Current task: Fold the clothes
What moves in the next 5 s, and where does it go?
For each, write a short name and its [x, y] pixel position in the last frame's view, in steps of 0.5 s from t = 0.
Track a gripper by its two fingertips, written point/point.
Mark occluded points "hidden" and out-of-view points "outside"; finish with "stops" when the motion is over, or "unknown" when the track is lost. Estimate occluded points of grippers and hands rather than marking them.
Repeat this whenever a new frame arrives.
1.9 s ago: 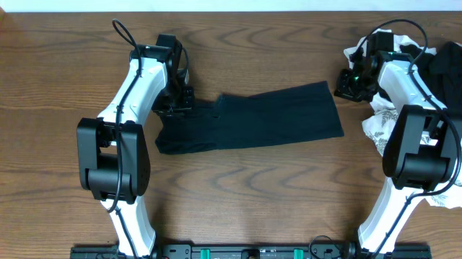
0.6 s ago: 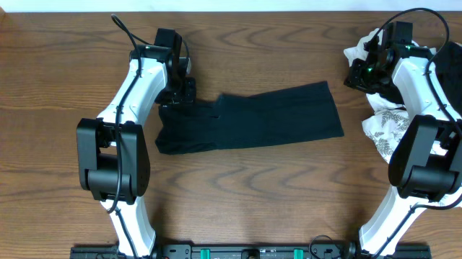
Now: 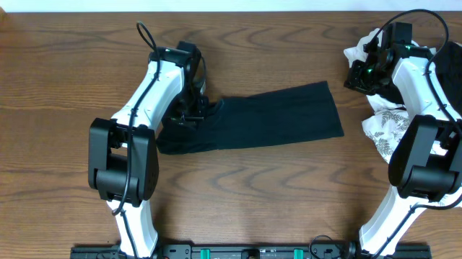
dark teal garment: [253, 119] [253, 122] [253, 122] [253, 122] [253, 122] [251, 126] [248, 132] [247, 133] [247, 132] [249, 129] [247, 122]
robot's left gripper: [194, 127]/[195, 127] [175, 134]/[183, 135] [173, 109]/[186, 110] [203, 77]/[215, 77] [228, 92]/[240, 94] [222, 114]/[234, 116] [216, 117]/[228, 119] [191, 102]/[205, 103] [166, 137]/[179, 133] [171, 150]/[184, 145] [172, 120]/[186, 116]
robot's right gripper: [347, 84]/[353, 86] [346, 85]/[353, 88] [336, 85]/[337, 85] [310, 89]/[311, 89] [309, 100]/[310, 100] [312, 105]/[314, 105] stops

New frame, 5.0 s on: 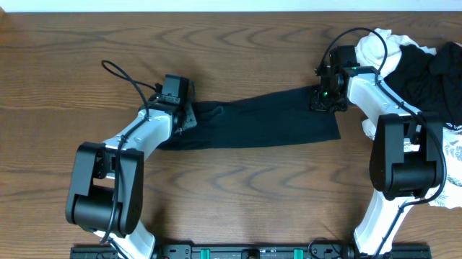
robot's left gripper: [172, 120]/[186, 116] [157, 110]/[171, 105] [157, 110]/[171, 106] [157, 113]/[171, 109] [157, 114]/[171, 110] [157, 115]/[171, 111] [157, 116]/[171, 112] [157, 117]/[171, 113] [157, 117]/[171, 113] [151, 111]/[166, 106] [149, 116]/[165, 111]
robot's right gripper: [312, 106]/[315, 106] [317, 101]/[325, 102] [329, 105]/[344, 112] [320, 103]/[338, 112] [313, 103]/[329, 112] [314, 100]/[328, 110] [313, 98]/[326, 107] [310, 98]/[322, 104] [317, 103]/[317, 103] [320, 102]/[320, 102] [324, 91]/[324, 91]

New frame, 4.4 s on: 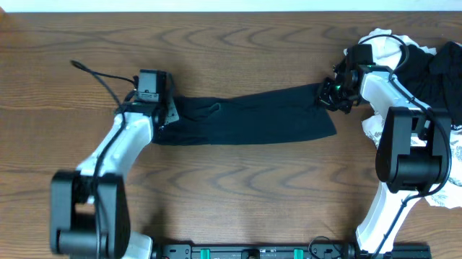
dark teal garment: [245, 119] [242, 118] [239, 118] [236, 117] [231, 117] stops
robot's right gripper: [318, 102]/[318, 102] [328, 91]/[328, 91] [295, 98]/[295, 98] [270, 96]/[270, 96] [251, 103]/[251, 103] [239, 105]/[243, 104] [234, 102]/[243, 101] [288, 103]/[294, 104] [268, 117]/[274, 117] [245, 127]/[250, 126] [244, 95]/[252, 92]

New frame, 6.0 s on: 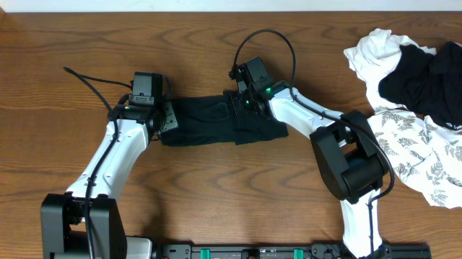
dark teal garment: [226, 118] [226, 118] [226, 118] [225, 118] [213, 117] [174, 114] [178, 113] [182, 111] [188, 111] stops
robot's left gripper: [152, 122]/[170, 117] [144, 117]/[171, 109] [159, 121]/[182, 113] [172, 121]/[179, 118] [159, 120]/[159, 119] [113, 117]/[113, 116] [117, 108]/[118, 108] [160, 96]/[161, 96] [193, 90]/[194, 89] [206, 98]/[207, 98] [209, 101]/[214, 101]
robot's right gripper: [229, 105]/[241, 101] [253, 72]/[270, 69] [274, 77]/[291, 75] [274, 77]/[291, 75] [275, 77]/[292, 75] [275, 78]/[292, 76] [276, 79]/[292, 77] [279, 81]/[296, 80] stops

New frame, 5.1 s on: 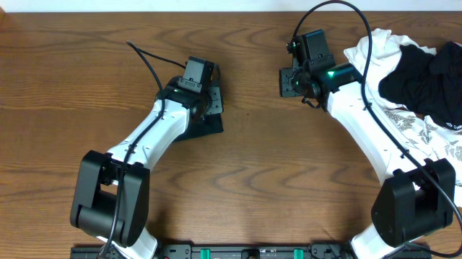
robot's left gripper: [208, 101]/[215, 101] [206, 100]/[214, 99] [173, 87]/[181, 85] [175, 92]/[183, 90] [177, 96]/[185, 94] [168, 69]/[186, 63] [194, 80]/[207, 69] [203, 97]/[209, 88] [203, 94]/[208, 85] [204, 75]/[215, 69] [218, 101]/[233, 93]
robot's right gripper: [281, 82]/[298, 80] [281, 82]/[298, 81] [264, 89]/[266, 88] [247, 96]/[250, 95] [250, 100]/[253, 98] [252, 99]/[254, 98] [311, 92]/[314, 92] [318, 91]/[321, 92] stops

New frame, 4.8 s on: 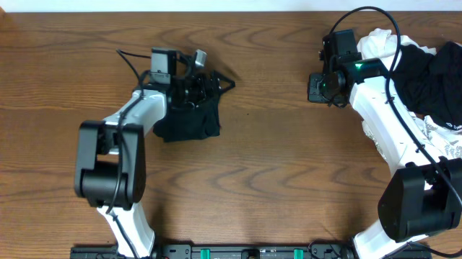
dark teal garment: [188, 112] [188, 112] [189, 112] [189, 112] [190, 112] [193, 111] [192, 107] [167, 93] [117, 79] [102, 88] [87, 96]
robot's left gripper: [219, 91]/[233, 85] [219, 100]/[232, 92] [179, 91]/[202, 78] [146, 110]/[172, 94] [163, 115]/[183, 101] [173, 118]/[183, 109] [176, 113]/[177, 113] [146, 85]/[146, 85] [103, 83]/[104, 82] [66, 98]/[67, 98] [59, 111]/[60, 106]

